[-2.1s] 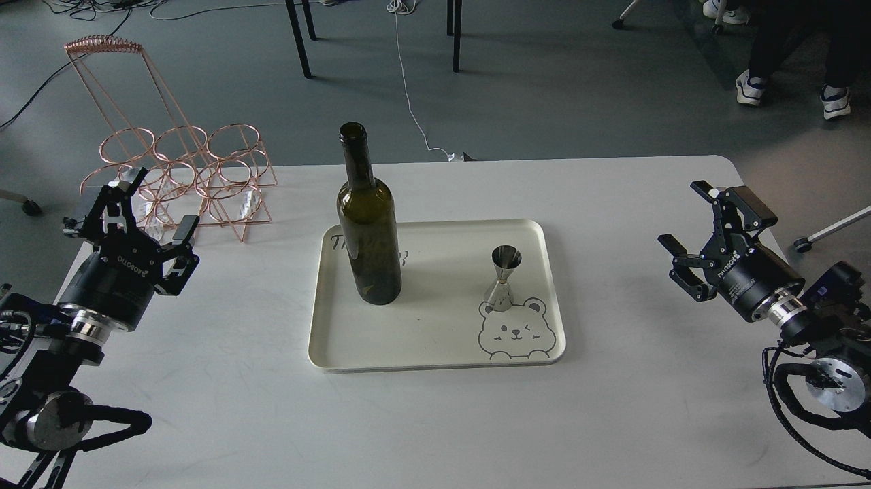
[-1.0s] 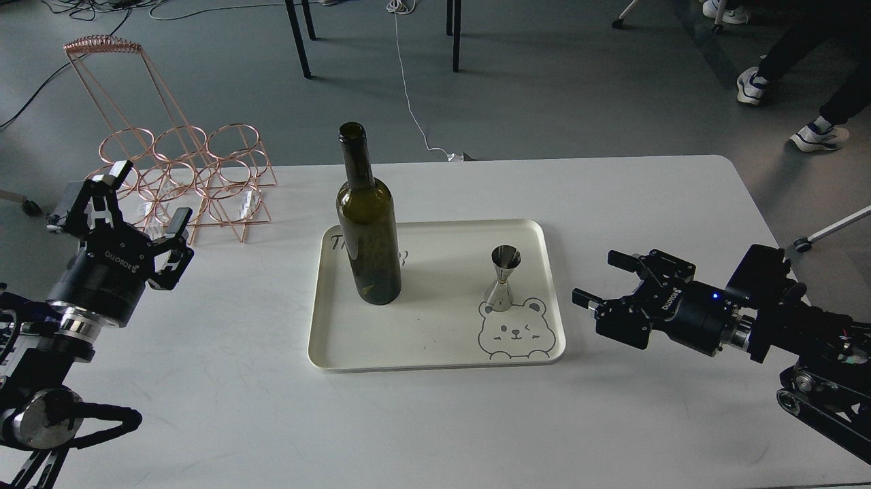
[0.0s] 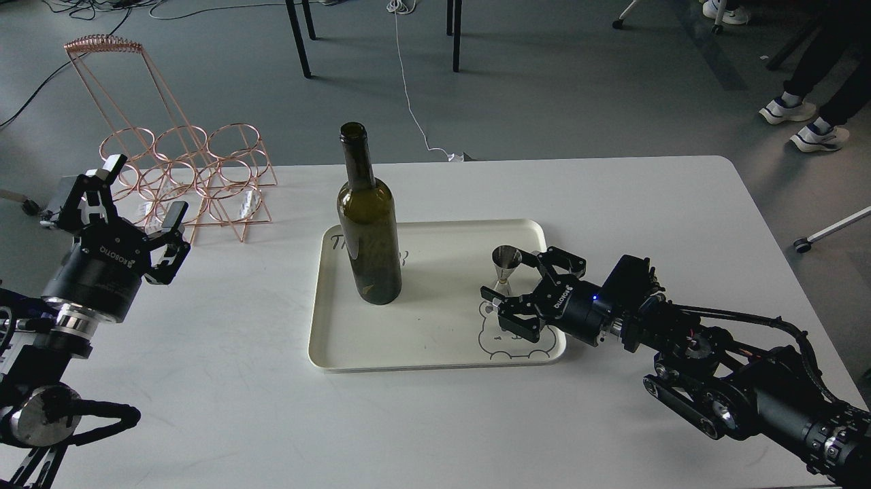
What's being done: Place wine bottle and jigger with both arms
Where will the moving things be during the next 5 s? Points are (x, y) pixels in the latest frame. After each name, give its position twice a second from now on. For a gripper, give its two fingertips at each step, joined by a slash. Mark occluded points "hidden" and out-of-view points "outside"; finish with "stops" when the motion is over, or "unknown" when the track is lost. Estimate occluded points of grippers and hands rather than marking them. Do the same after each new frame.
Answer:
steel jigger: (502, 277) (504, 271) (545, 237) (641, 222) (672, 246) (651, 259) stops
robot's left gripper: (117, 157)/(178, 199) (116, 154)/(177, 197) (118, 142)/(181, 186) (123, 142)/(185, 185) (125, 141)/(187, 184) (125, 139)/(187, 183) (129, 139)/(191, 183) (130, 140)/(192, 184) (130, 137)/(192, 182) (114, 114)/(177, 160) (246, 161)/(231, 163)
robot's right gripper: (480, 289)/(502, 261) (481, 275)/(488, 268) (517, 218)/(524, 211) (636, 213)/(643, 208) (654, 233)/(663, 230) (632, 251)/(642, 246) (622, 262)/(658, 246) (672, 303)/(713, 277) (643, 193)/(665, 204) (580, 81)/(562, 132) (572, 128)/(553, 177)

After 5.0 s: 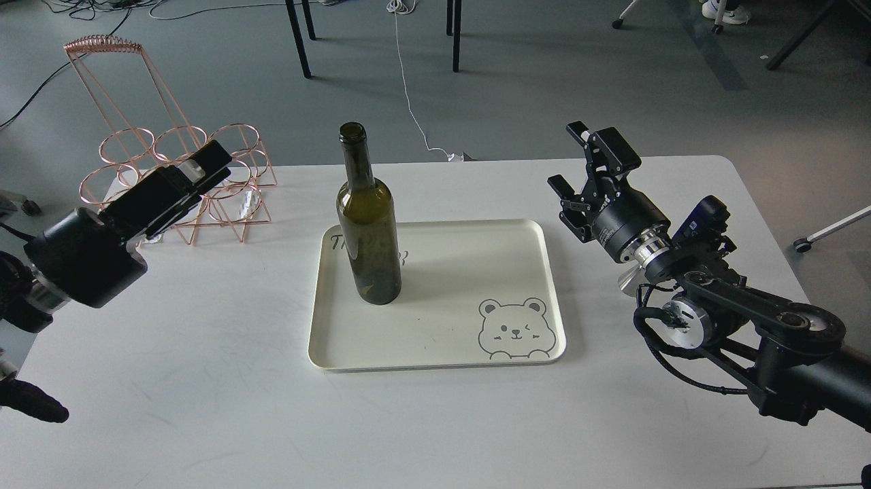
dark green wine bottle: (369, 225) (369, 225) (369, 225) (369, 225) (369, 224) (370, 202) (324, 124) (202, 71) (191, 83) (190, 85) (190, 92)
robot's left gripper: (234, 156)/(228, 165) (335, 191)/(295, 149) (366, 181)/(327, 140) (394, 176)/(358, 139) (390, 155)/(380, 146) (389, 118)/(384, 114) outside outside outside outside outside
robot's right gripper: (572, 127)/(553, 176) (574, 129)/(555, 178) (593, 127)/(574, 175) (596, 126)/(576, 174) (598, 127)/(578, 176) (598, 130)/(578, 178) stops

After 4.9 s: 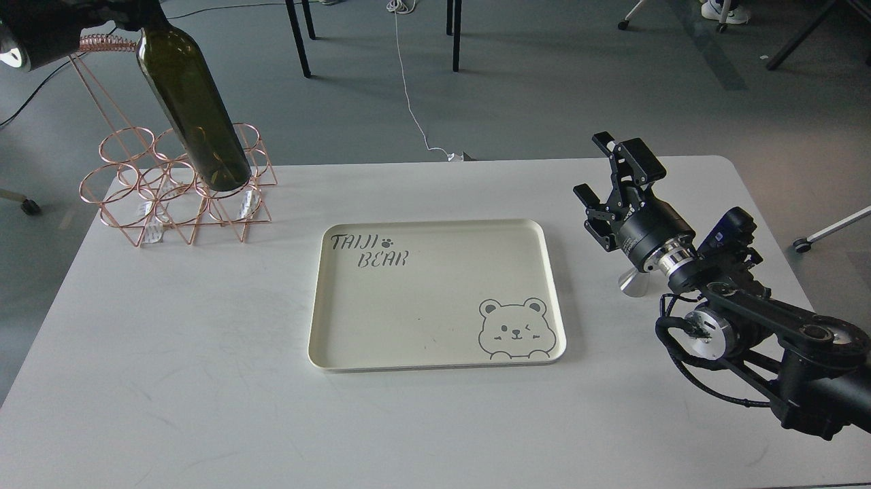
dark green wine bottle: (189, 91) (195, 98) (195, 96) (185, 99) (198, 114) (209, 134) (214, 146) (216, 149) (216, 148) (215, 151) (210, 153)
robot's left gripper: outside outside outside outside (187, 6)/(178, 3) (204, 39)/(193, 35) (211, 56)/(198, 52) (220, 63)/(192, 56) (220, 59)/(191, 51) (215, 60)/(198, 55) (197, 59)/(181, 56)

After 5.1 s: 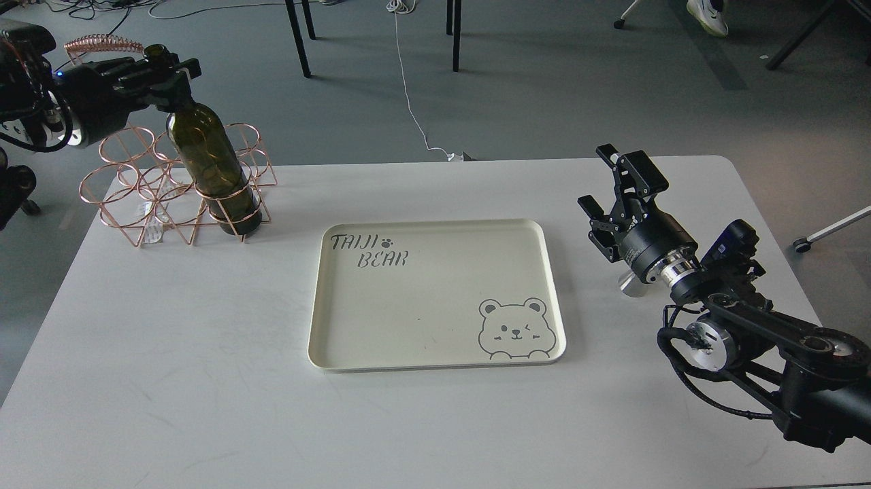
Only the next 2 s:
robot's left gripper: (194, 60)/(180, 57) (193, 66)/(177, 63) (201, 61)/(159, 54) outside outside
robot's right gripper: (602, 148)/(583, 195) (602, 149)/(583, 196) (602, 149)/(583, 196) (603, 146)/(583, 193) (621, 117)/(594, 166)

